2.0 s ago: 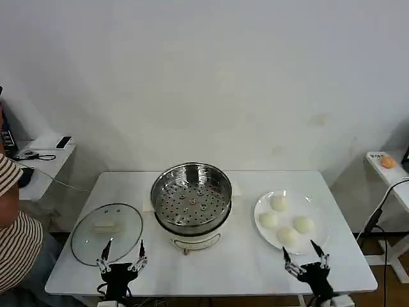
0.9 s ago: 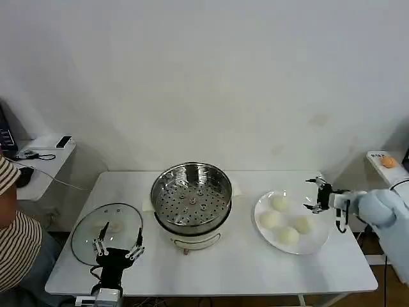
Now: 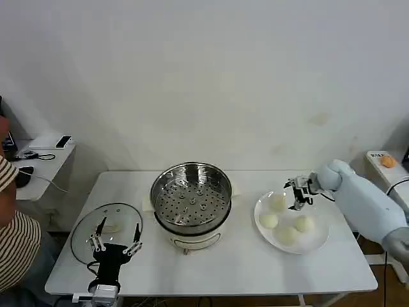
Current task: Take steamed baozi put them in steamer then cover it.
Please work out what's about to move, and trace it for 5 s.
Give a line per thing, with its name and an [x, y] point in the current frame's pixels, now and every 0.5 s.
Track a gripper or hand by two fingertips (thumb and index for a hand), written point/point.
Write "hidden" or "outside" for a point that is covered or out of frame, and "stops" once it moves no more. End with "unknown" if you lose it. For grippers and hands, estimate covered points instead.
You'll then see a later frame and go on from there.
white baozi: [279, 203] [279, 203] [278, 201] [268, 174] [248, 152] [211, 162] [190, 177] [190, 179] [190, 181] stops
human hand: [1, 117]/[5, 118] [2, 114]/[8, 111] [1, 111]/[7, 106] [1, 110]/[4, 106] [0, 109]/[2, 106] outside outside outside outside [1, 114]/[7, 111] [4, 117]/[13, 110]
robot's left gripper: [110, 216]/[139, 221] [111, 216]/[139, 221] [110, 216]/[139, 221] [110, 214]/[139, 219] [106, 211]/[135, 216] [101, 212]/[130, 217] [98, 214]/[127, 218] [97, 213]/[127, 218] [97, 211]/[127, 216] [97, 207]/[126, 212] [98, 206]/[128, 212]
robot's right gripper: [284, 211]/[280, 194] [279, 212]/[276, 196] [281, 210]/[278, 197] [276, 181]/[272, 167] [234, 160]/[227, 145] [199, 180]/[187, 168] [197, 188]/[183, 180] [198, 191]/[180, 182] [200, 179]/[183, 168] [246, 169]/[233, 152] [283, 209]/[275, 189]

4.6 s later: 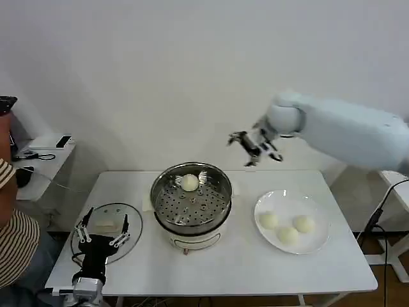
white baozi: [268, 220] [268, 220] [268, 220] [268, 220] [268, 219] [270, 209] [246, 171] [197, 169] [174, 189] [172, 196] [171, 199]
black smartphone: [4, 105] [5, 105] [4, 105] [4, 105] [8, 111] [30, 131] [50, 137] stops
human hand: [3, 115]/[10, 112] [4, 117]/[14, 109] [4, 117]/[15, 109] [4, 116]/[14, 109] [8, 112]/[22, 114] [35, 123]/[42, 123] [50, 132]/[64, 132] [45, 133]/[58, 131] [42, 131]/[54, 130] outside outside
robot's left gripper: [98, 206]/[127, 212] [98, 206]/[127, 212] [97, 208]/[126, 213] [96, 208]/[125, 213] [96, 208]/[125, 214] [96, 207]/[125, 212] [93, 204]/[123, 210] [90, 203]/[120, 208] [89, 203]/[119, 207] [88, 202]/[119, 207] [92, 202]/[122, 207]
robot's right gripper: [259, 175]/[247, 157] [285, 215]/[277, 195] [280, 230]/[274, 211] [270, 230]/[265, 212] [269, 230]/[265, 217] [269, 209]/[266, 196] [237, 173]/[234, 158] [186, 184]/[185, 169] [168, 203]/[168, 188] [169, 208]/[169, 188] [177, 197]/[176, 177]

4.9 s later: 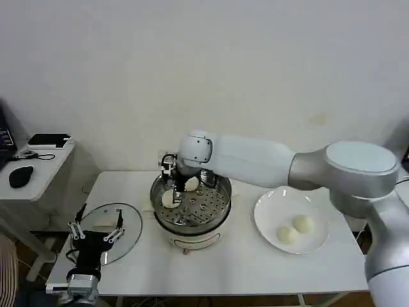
white baozi: [288, 235] [288, 235] [288, 235] [288, 235] [288, 235] [288, 235] [290, 230] [273, 204] [241, 167] [203, 182] [190, 206]
robot's left gripper: [91, 202]/[121, 207] [97, 201]/[127, 207] [107, 206]/[136, 212] [107, 209]/[135, 215] [104, 210]/[132, 216] [104, 210]/[132, 216] [104, 210]/[133, 216] [105, 208]/[134, 214] [100, 208]/[129, 213] [93, 209]/[122, 214] [90, 210]/[120, 215]
robot's right gripper: [172, 201]/[171, 181] [226, 187]/[221, 166] [285, 217]/[278, 196] [301, 246]/[294, 225] [296, 248]/[289, 227] [287, 246]/[283, 231] [288, 241]/[285, 228] [282, 201]/[278, 188] [238, 169]/[233, 155] [200, 197]/[190, 186] [194, 220]/[183, 210]

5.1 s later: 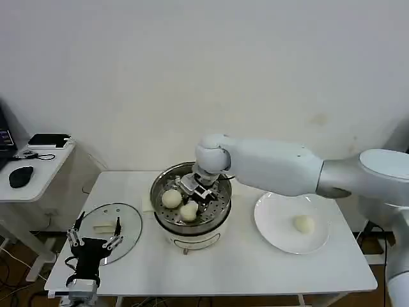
white baozi: [304, 224] [304, 224] [304, 224] [304, 224] [304, 224] [304, 224] [304, 224] [304, 220] [285, 192] [244, 169] [210, 178]
robot's left gripper: [90, 210]/[119, 214] [90, 210]/[120, 214] [94, 208]/[123, 213] [96, 206]/[125, 211] [101, 204]/[130, 211] [99, 206]/[127, 213] [97, 206]/[125, 213] [97, 207]/[126, 213] [96, 205]/[125, 211] [95, 203]/[124, 209] [91, 203]/[121, 208]
robot's right gripper: [194, 222]/[183, 212] [200, 226]/[182, 212] [195, 202]/[180, 185] [238, 181]/[229, 161] [295, 209]/[290, 190] [311, 232]/[306, 212] [306, 234]/[302, 217] [304, 231]/[301, 218] [289, 197]/[286, 183] [234, 176]/[233, 160] [206, 194]/[206, 178]

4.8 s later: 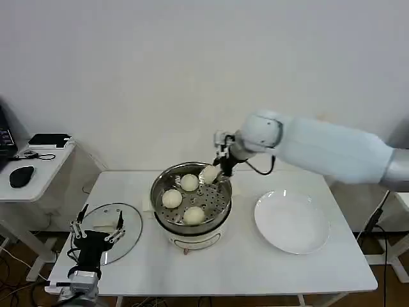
white baozi: [210, 173] [209, 185] [209, 194] stops
robot's left gripper: [93, 203]/[122, 208] [90, 203]/[120, 208] [90, 203]/[120, 209] [90, 203]/[120, 209] [93, 203]/[122, 209] [93, 206]/[122, 212] [92, 218]/[116, 228] [98, 225]/[107, 239] [105, 221]/[108, 235] [104, 213]/[106, 227] [103, 211]/[105, 225]
robot's right gripper: [208, 186]/[208, 170] [207, 199]/[208, 184] [208, 204]/[209, 187] [207, 204]/[208, 184] [204, 189]/[207, 168] [197, 160]/[212, 141] [280, 179]/[302, 173] [310, 208]/[335, 205] [320, 216]/[346, 214] [322, 220]/[348, 218] [323, 222]/[349, 221]

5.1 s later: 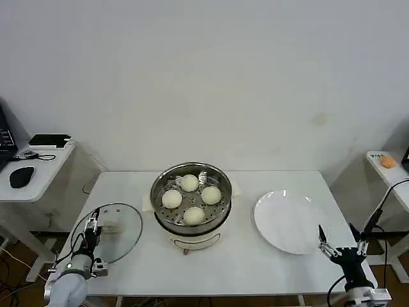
glass lid with cream handle: [107, 234] [107, 233] [102, 228] [94, 214] [93, 200] [131, 192] [170, 185] [183, 187] [190, 192] stops
robot's left gripper: [104, 215]/[104, 219] [105, 217]/[105, 217] [102, 212]/[102, 212] [85, 200]/[85, 200] [86, 181]/[86, 181] [131, 174]/[131, 174] [168, 167]/[168, 167] [184, 166]/[184, 166] [189, 172]/[189, 172] [191, 174]/[191, 174] [190, 165]/[193, 182]
robot's right gripper: [322, 222]/[348, 221] [320, 222]/[346, 221] [317, 221]/[343, 220] [311, 224]/[336, 222] [304, 226]/[329, 223] [295, 229]/[319, 225] [289, 231]/[313, 227] [284, 232]/[308, 228] [281, 234]/[304, 229] [280, 235]/[303, 230] [278, 235]/[301, 230]

